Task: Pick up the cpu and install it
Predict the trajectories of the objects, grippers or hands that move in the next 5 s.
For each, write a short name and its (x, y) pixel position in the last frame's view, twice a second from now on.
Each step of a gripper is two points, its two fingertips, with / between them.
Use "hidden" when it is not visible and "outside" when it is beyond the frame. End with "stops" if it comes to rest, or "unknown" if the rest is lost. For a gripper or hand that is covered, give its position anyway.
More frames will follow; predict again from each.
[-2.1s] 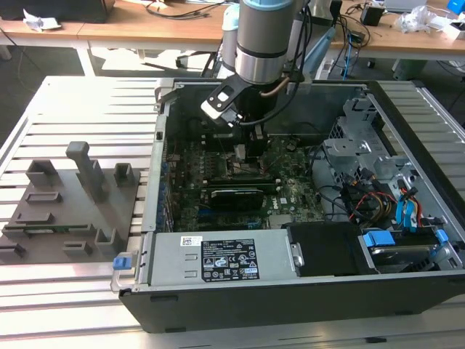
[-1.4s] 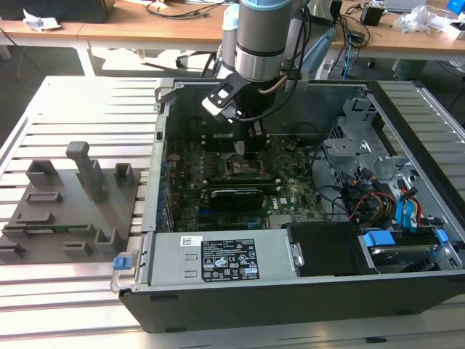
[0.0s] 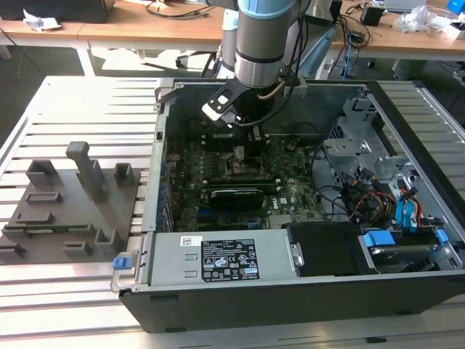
square silver CPU: (245, 153) (244, 156) (244, 159) (244, 161) stops
gripper: (246, 170)/(243, 155) (246, 173)/(243, 158) (246, 176)/(243, 161) (245, 177)/(243, 162) stops

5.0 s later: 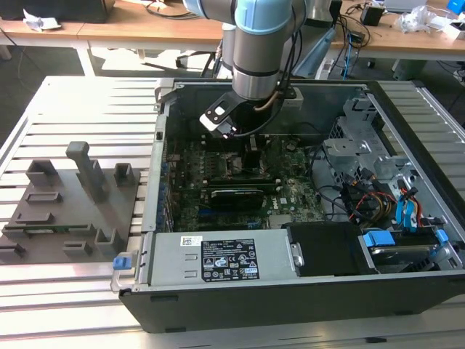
gripper: (244, 180)/(241, 162) (243, 179)/(240, 162) (243, 179)/(240, 162) (242, 179)/(239, 161) (242, 179)/(239, 161) (241, 178)/(239, 161) (242, 177)/(239, 159) (242, 174)/(239, 161) stops

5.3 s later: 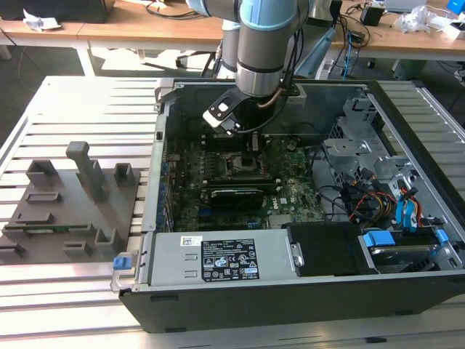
gripper: (244, 169)/(244, 169) (245, 163)/(245, 162) (246, 153)/(246, 153) (247, 146)/(247, 146) (248, 142)/(248, 141) (248, 141)/(248, 141) (248, 141)/(248, 141) (248, 141)/(248, 141) (254, 141)/(254, 141) (264, 141)/(264, 141) (275, 141)/(274, 141)

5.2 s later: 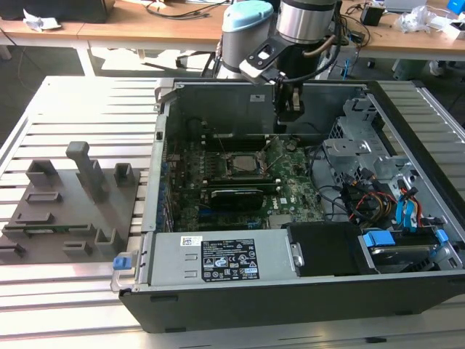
gripper: (277, 141)/(277, 141) (281, 139)/(281, 139) (285, 142)/(285, 142) (285, 146)/(285, 146) (285, 151)/(285, 151) (282, 152)/(282, 151) (278, 152)/(277, 152) (275, 152)/(275, 152) (272, 152)/(272, 152) (270, 152)/(269, 152) (267, 152)/(267, 152)

